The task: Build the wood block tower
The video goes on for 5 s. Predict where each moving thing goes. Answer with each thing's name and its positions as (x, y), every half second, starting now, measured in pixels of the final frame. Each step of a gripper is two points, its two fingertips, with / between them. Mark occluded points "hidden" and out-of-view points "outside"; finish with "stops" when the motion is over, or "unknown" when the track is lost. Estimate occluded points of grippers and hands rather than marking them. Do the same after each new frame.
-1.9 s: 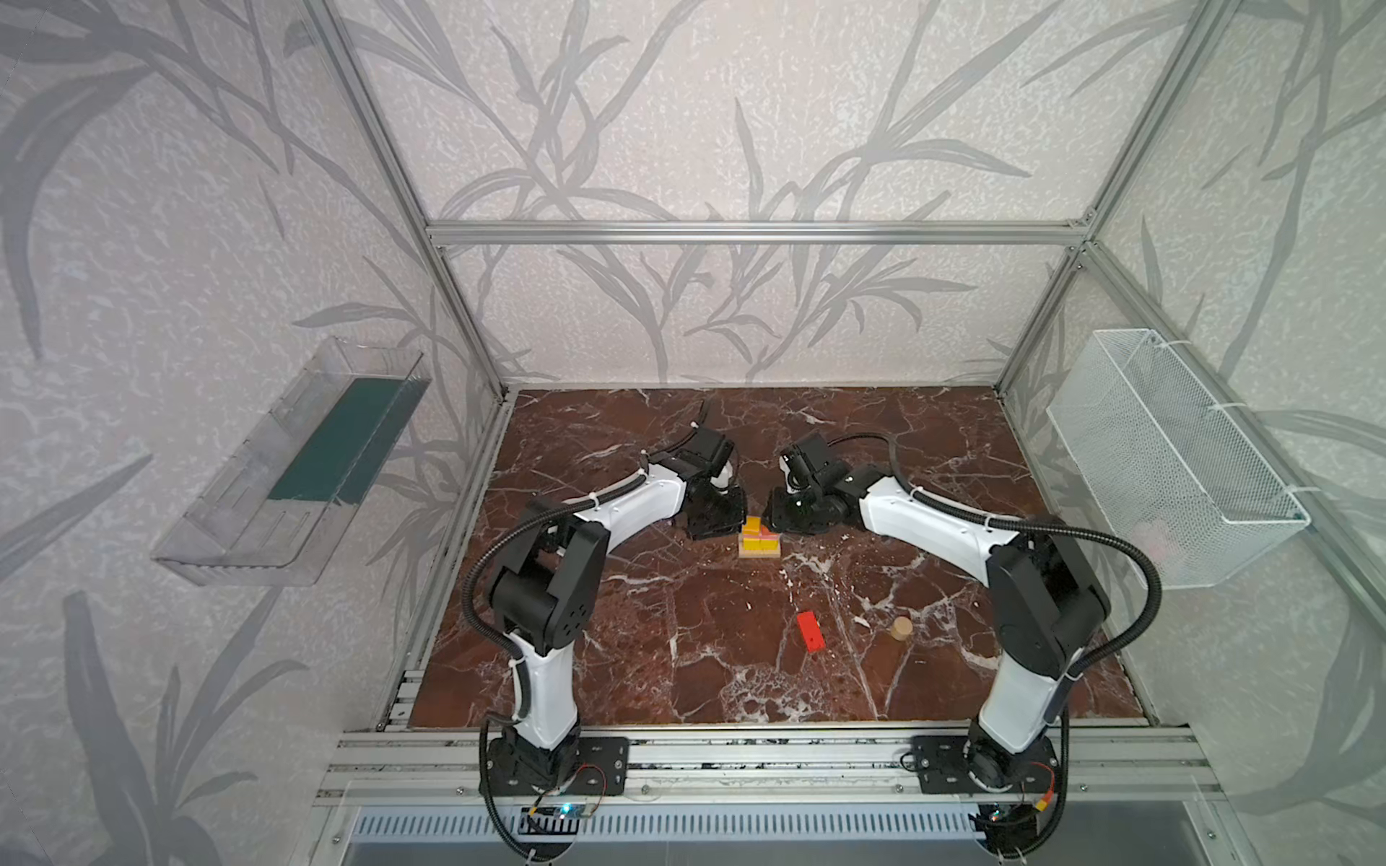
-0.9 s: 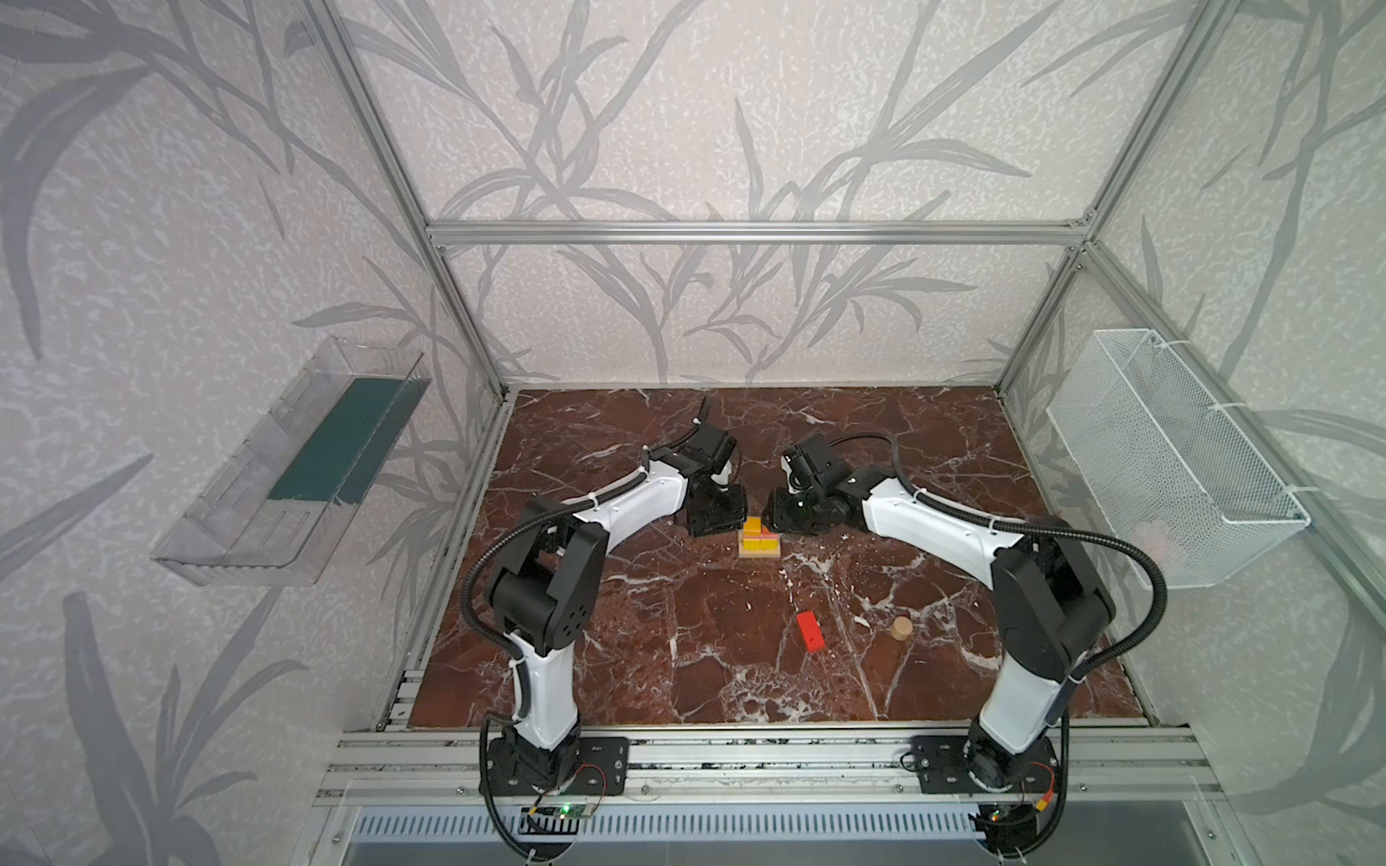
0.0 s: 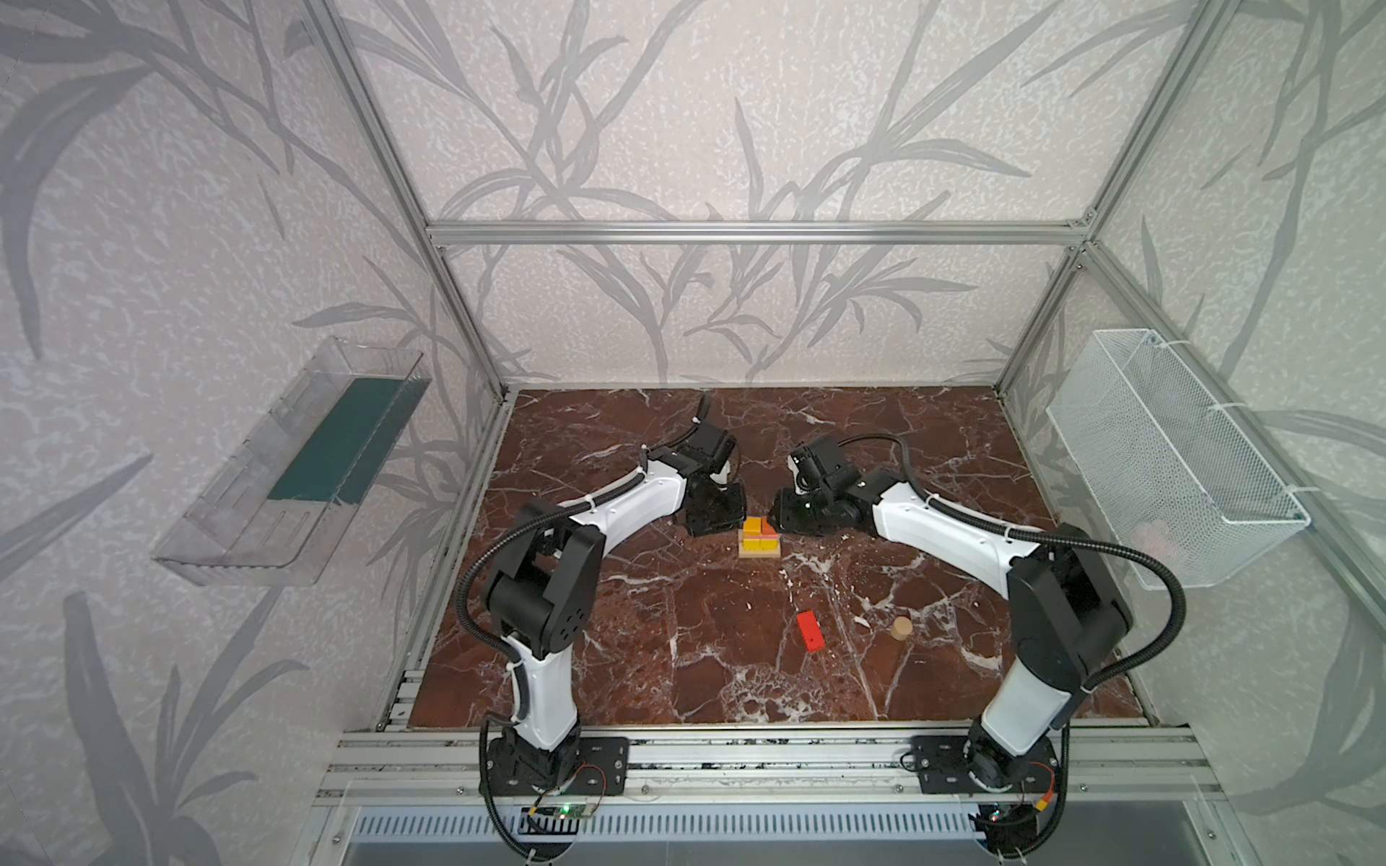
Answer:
robot's left gripper: (739, 526)/(740, 526) (742, 528)/(743, 527) (743, 528)/(744, 528) (743, 524)/(744, 524) (726, 503)/(728, 503) (709, 512)/(711, 512) stops
robot's right gripper: (768, 519)/(786, 522) (768, 519)/(786, 522) (769, 519)/(786, 522) (774, 518)/(793, 522) (796, 571)/(811, 572) (797, 644)/(798, 644) (804, 656)/(805, 656) (835, 639)/(836, 639) (802, 633)/(843, 628) (797, 627)/(848, 625) (796, 619)/(838, 622)

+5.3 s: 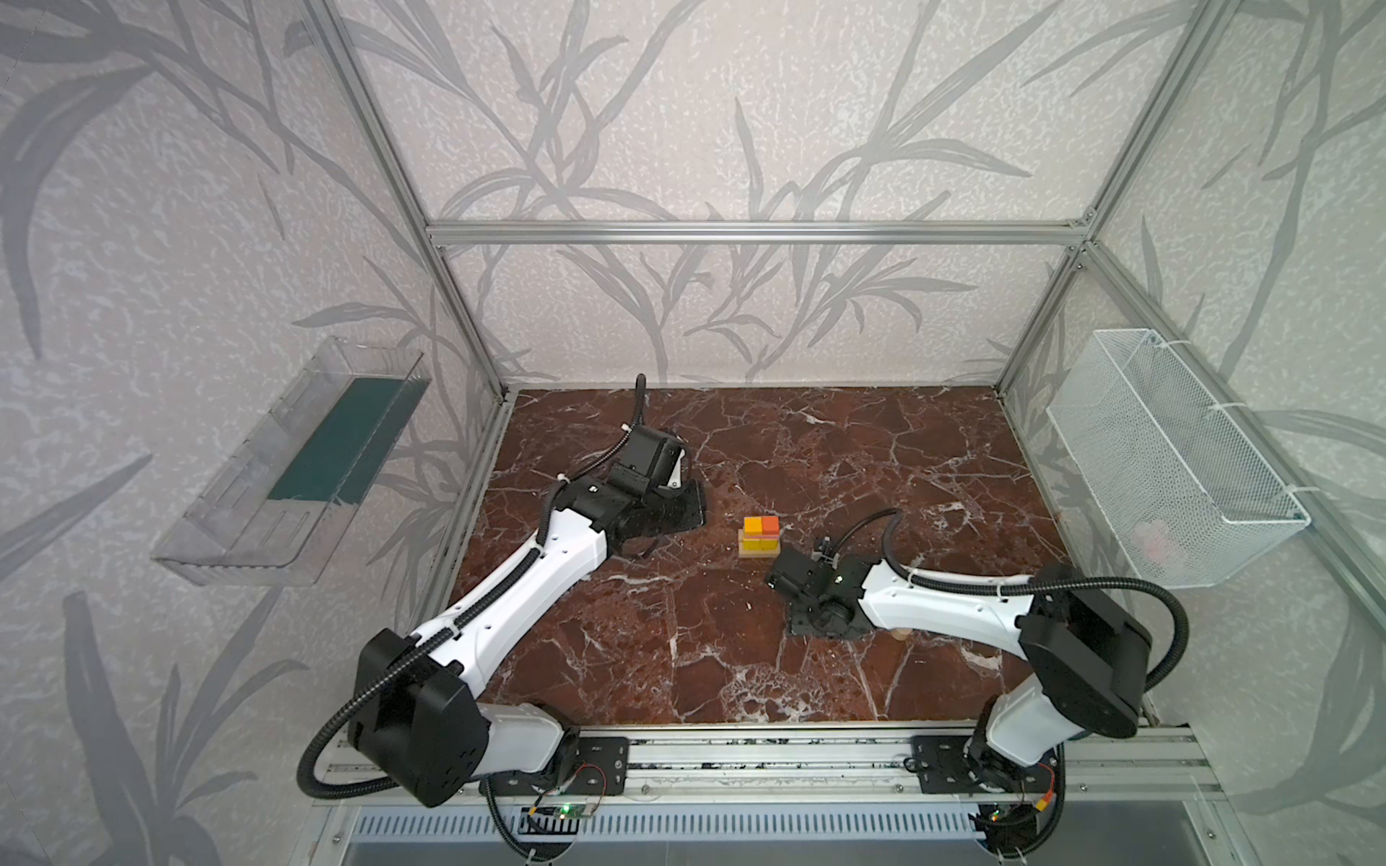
robot's left gripper: (700, 509)/(703, 509) (700, 509)/(702, 509) (700, 510)/(703, 509) (700, 510)/(703, 509) (696, 508)/(699, 508) (679, 503)/(682, 503) stops
robot's right gripper: (797, 618)/(837, 622) (801, 614)/(842, 619) (799, 622)/(847, 627) (804, 624)/(840, 628) (798, 605)/(832, 607) (752, 532)/(786, 532) (746, 521)/(779, 520) stops

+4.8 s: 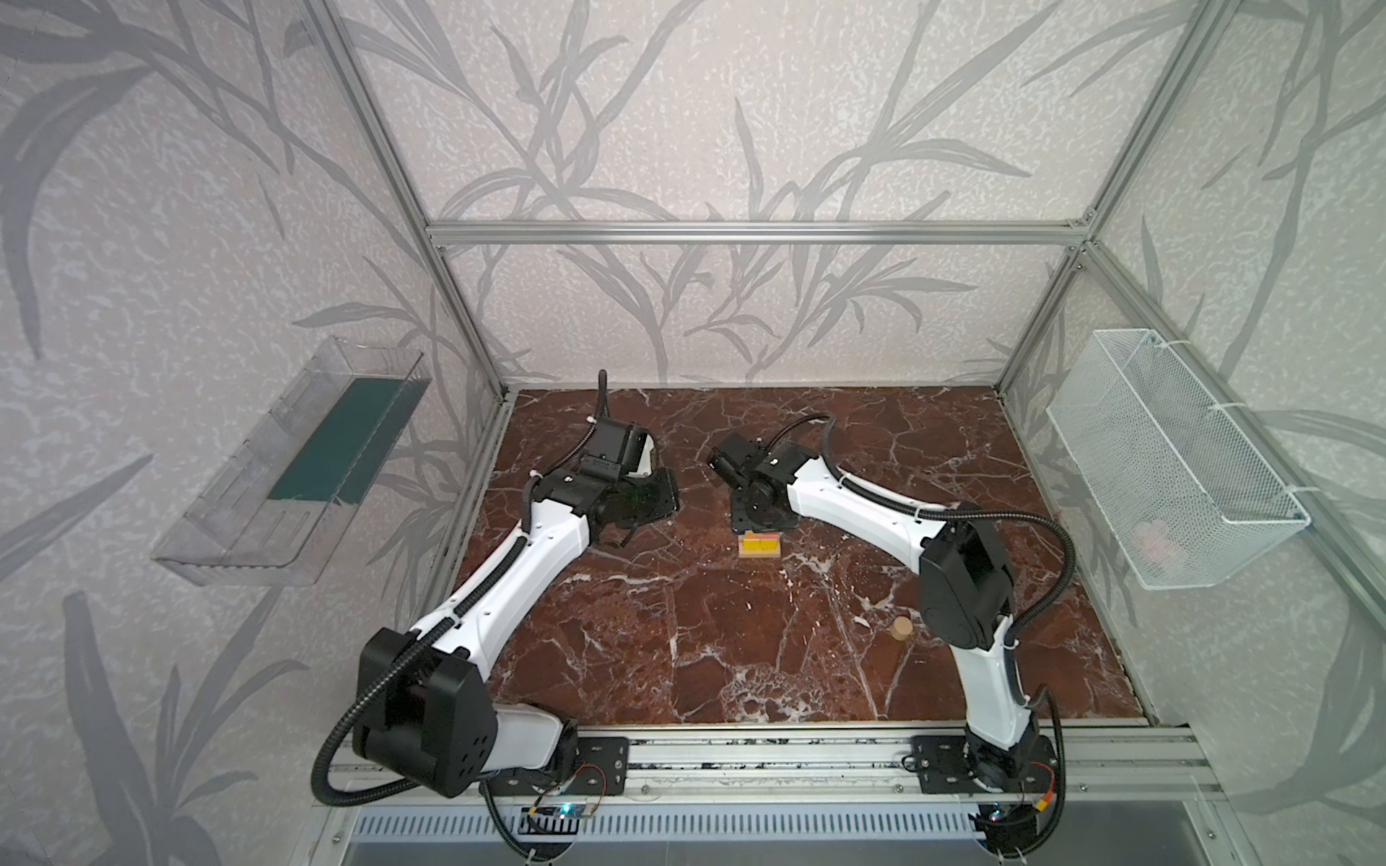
robot's right gripper: (744, 521)/(775, 519) (743, 521)/(777, 519) (742, 520)/(779, 518) (744, 520)/(779, 518) (740, 520)/(784, 518) (751, 503)/(807, 504) (800, 519)/(859, 520) (870, 599)/(919, 600) (881, 621)/(925, 630) (882, 625)/(920, 632) (884, 628)/(914, 633)

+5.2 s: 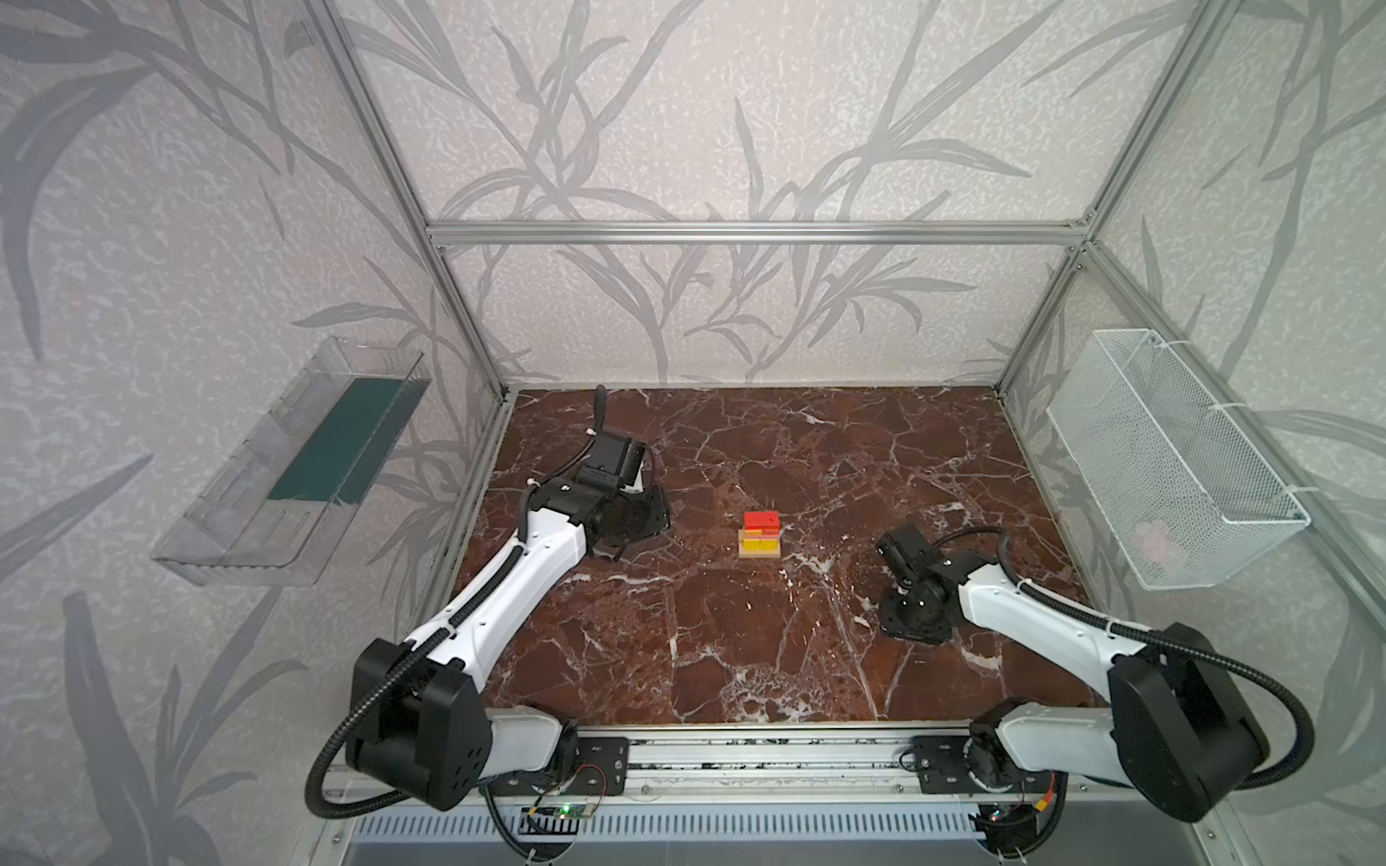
robot's right gripper: (885, 628)/(911, 633) (889, 627)/(906, 630) (880, 595)/(897, 597) (837, 536)/(854, 535) (769, 508)/(784, 504) (751, 513)/(766, 507) stops

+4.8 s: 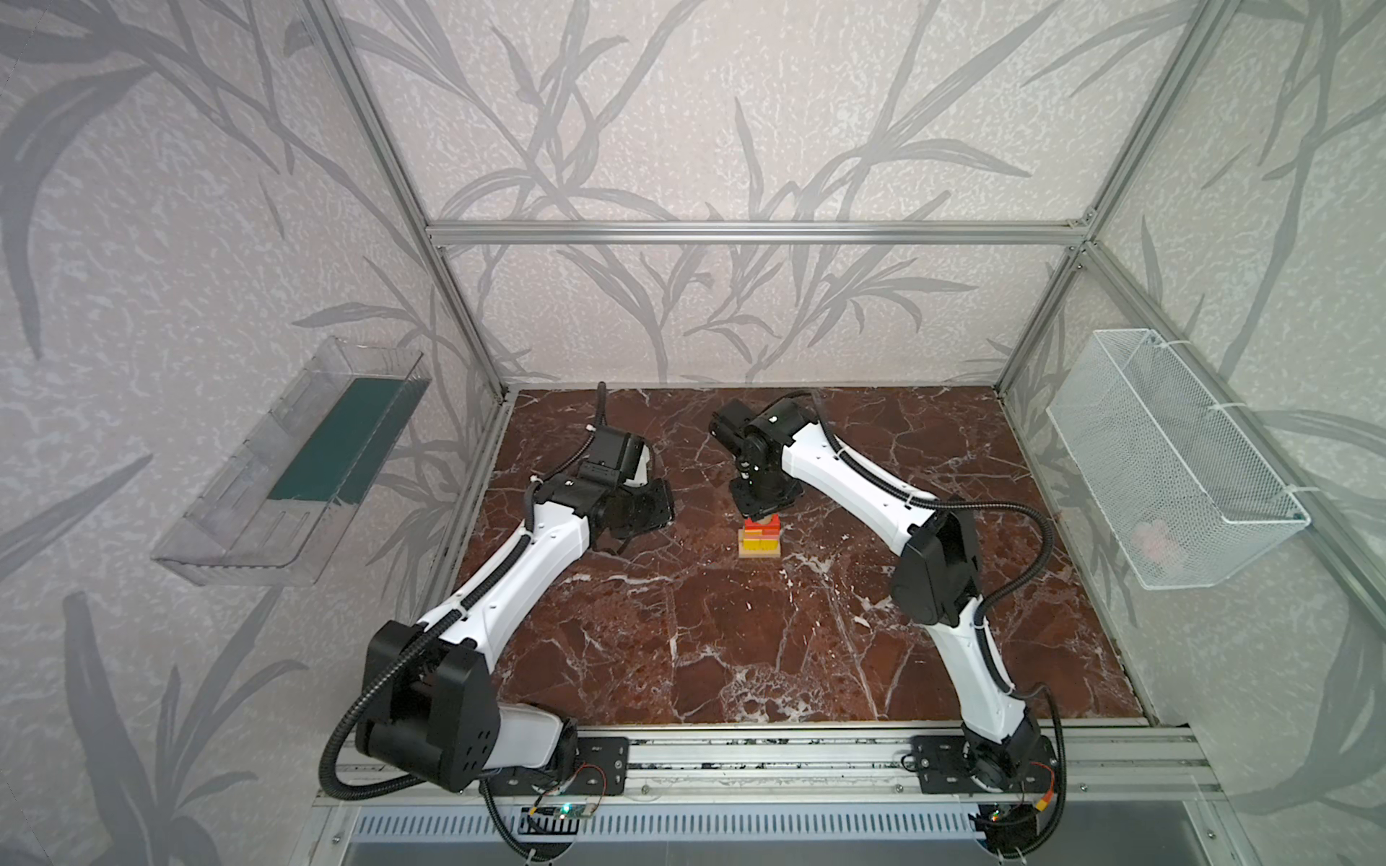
robot's left gripper: (669, 513)/(670, 512) (670, 514)/(671, 513) (670, 514)/(672, 514) (670, 514)/(672, 514) (670, 514)/(672, 514) (670, 514)/(672, 514) (671, 514)/(673, 513) (662, 512)/(664, 511) (617, 486)/(637, 481) (564, 518)/(612, 504) (526, 545)/(585, 524)
robot's right gripper: (755, 516)/(770, 510) (755, 517)/(770, 512) (755, 517)/(770, 512) (754, 517)/(769, 511) (753, 516)/(768, 511) (749, 517)/(770, 510) (748, 517)/(775, 507) (758, 494)/(791, 483) (847, 476)/(898, 470) (902, 509)/(964, 510) (911, 530)/(970, 535)

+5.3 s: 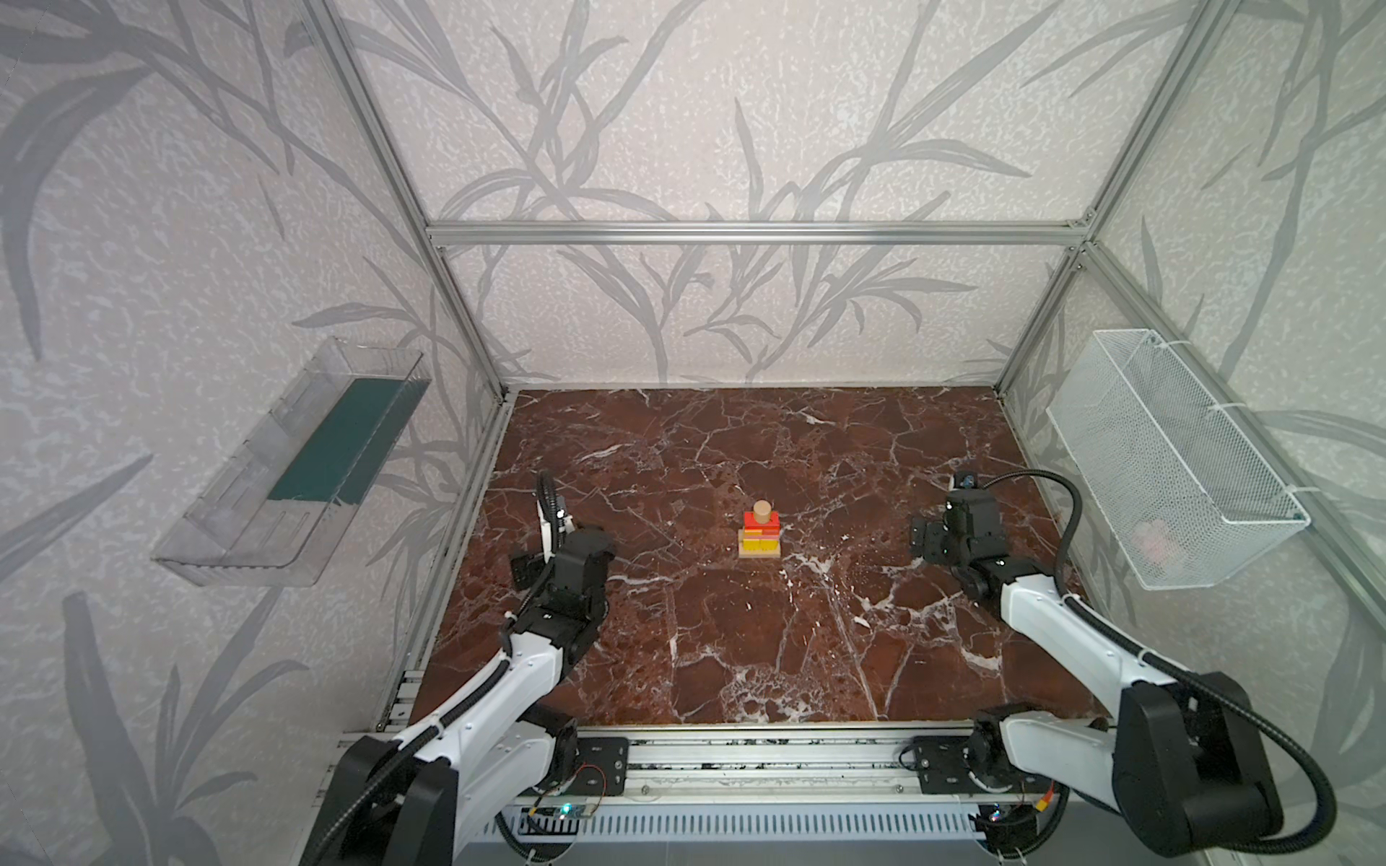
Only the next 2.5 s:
robot's left gripper: (518, 544)/(575, 526) (532, 524)/(585, 511) (539, 507)/(593, 496) stops
robot's right gripper: (919, 527)/(976, 533) (909, 519)/(964, 520) (897, 524)/(949, 522) (892, 505)/(944, 502) stops

